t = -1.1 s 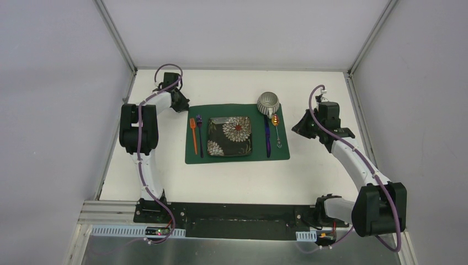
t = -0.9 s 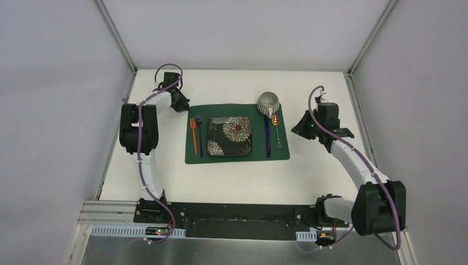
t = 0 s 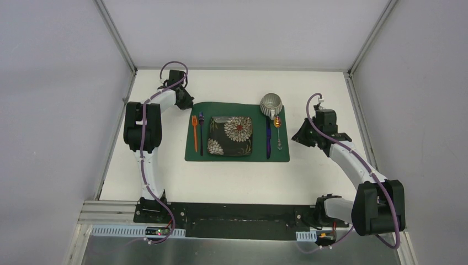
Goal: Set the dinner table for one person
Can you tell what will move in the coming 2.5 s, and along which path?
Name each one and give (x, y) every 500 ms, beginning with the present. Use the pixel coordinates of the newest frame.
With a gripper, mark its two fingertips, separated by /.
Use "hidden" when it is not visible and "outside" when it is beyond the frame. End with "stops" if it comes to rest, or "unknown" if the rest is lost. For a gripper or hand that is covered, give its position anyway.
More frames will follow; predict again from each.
left gripper: (192, 107)/(194, 103) (181, 113)/(188, 109) (195, 102)/(201, 97) (209, 115)/(215, 109) (214, 117)/(220, 109) (216, 124)/(224, 116)
right gripper: (292, 138)/(293, 140) (287, 135)/(292, 139) (273, 113)/(278, 118) (267, 112)/(272, 117) (260, 119)/(263, 125) (259, 121)/(263, 128)

